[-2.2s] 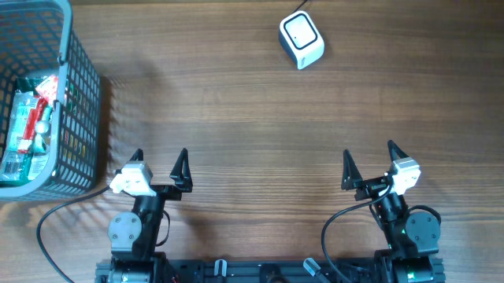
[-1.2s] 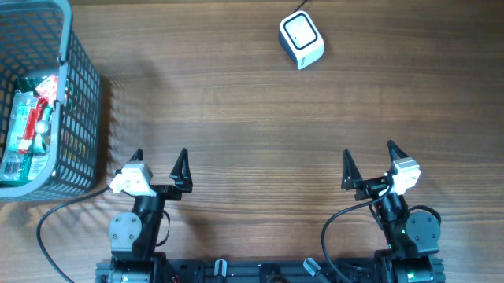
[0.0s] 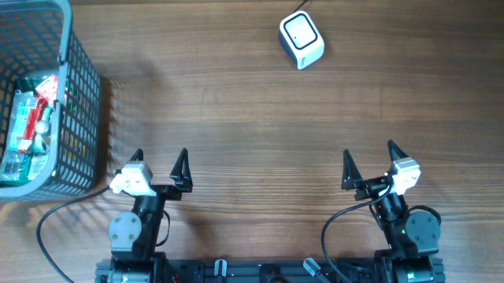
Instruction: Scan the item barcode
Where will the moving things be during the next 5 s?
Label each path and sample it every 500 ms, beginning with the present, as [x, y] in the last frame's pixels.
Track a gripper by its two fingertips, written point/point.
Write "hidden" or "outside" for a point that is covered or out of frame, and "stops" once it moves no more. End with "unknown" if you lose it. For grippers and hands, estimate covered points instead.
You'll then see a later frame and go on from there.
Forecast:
robot's left gripper: [145, 149]/[183, 150] [145, 149]/[183, 150] [145, 149]/[183, 150] [143, 143]/[183, 147] [100, 100]/[153, 96] [6, 55]/[51, 30] outside/[22, 62] [43, 108]/[71, 84] [60, 114]/[80, 97] [62, 116]/[80, 100] [61, 111]/[74, 100]

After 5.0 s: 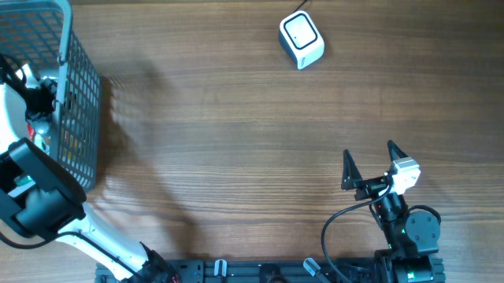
green-lidded jar: [65, 94] hidden hidden hidden hidden hidden hidden [275, 138] stops
robot's left gripper: [61, 111]/[74, 100] outside [130, 53]/[152, 47] [248, 110]/[267, 109] [266, 141]/[283, 141] [268, 140]/[286, 140] [257, 145]/[293, 144] [240, 110]/[280, 107] [102, 41]/[149, 19] outside/[18, 41] outside/[29, 89]

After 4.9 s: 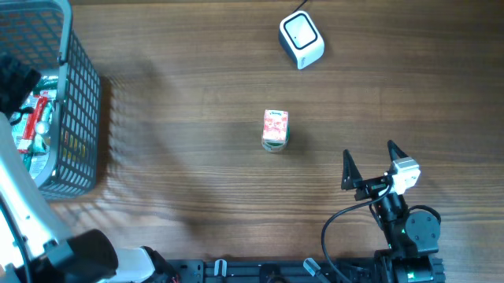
yellow bottle with silver cap: [60, 138] [60, 138] [60, 138] [63, 138] [64, 138] [64, 138] [17, 94] [75, 60] [151, 59] [207, 101] [238, 113]
robot's left gripper: outside/[24, 79] [31, 150]/[58, 116] [25, 128]/[66, 109] [26, 134]/[65, 125] [51, 141]/[73, 134] [56, 135]/[68, 130] [17, 105]/[29, 100] outside [141, 40]/[157, 41] [211, 80]/[223, 81] [241, 90]/[251, 92]

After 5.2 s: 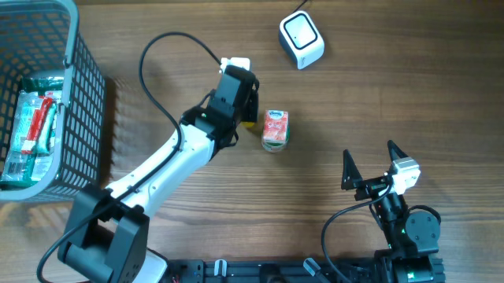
green and white flat package: [35, 130] [35, 130] [35, 130] [35, 130] [35, 130] [35, 130] [35, 130] [35, 130] [35, 130] [2, 79] [78, 95]
robot's left gripper: [240, 93]/[250, 94] [236, 97]/[248, 99] [221, 97]/[258, 104] [144, 17]/[202, 28] outside/[2, 29] outside/[35, 97] [24, 125]/[64, 126] [28, 131]/[65, 131] [44, 128]/[45, 128] outside [139, 44]/[142, 45]

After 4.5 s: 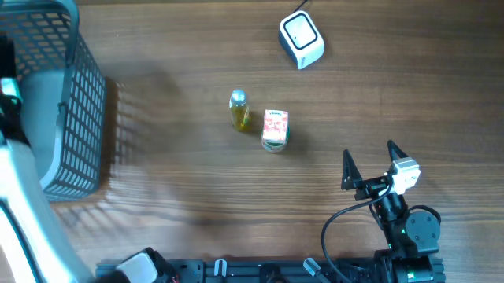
green and white flat package: [2, 79] [78, 95] [154, 111] [199, 126] [197, 134] stops
robot's left gripper: outside [139, 44]/[142, 45] [193, 99]/[195, 99] [196, 125]/[205, 126] [191, 129]/[225, 133] [168, 113]/[205, 106] stops
robot's right gripper: [346, 151]/[387, 142] [346, 151]/[387, 142] [346, 151]/[387, 142] [346, 151]/[387, 142] [346, 151]/[387, 142] [346, 151]/[387, 142] [346, 151]/[387, 142] [339, 157]/[375, 148] [368, 108]/[415, 106] [333, 96]/[367, 107] [344, 107]/[376, 118]

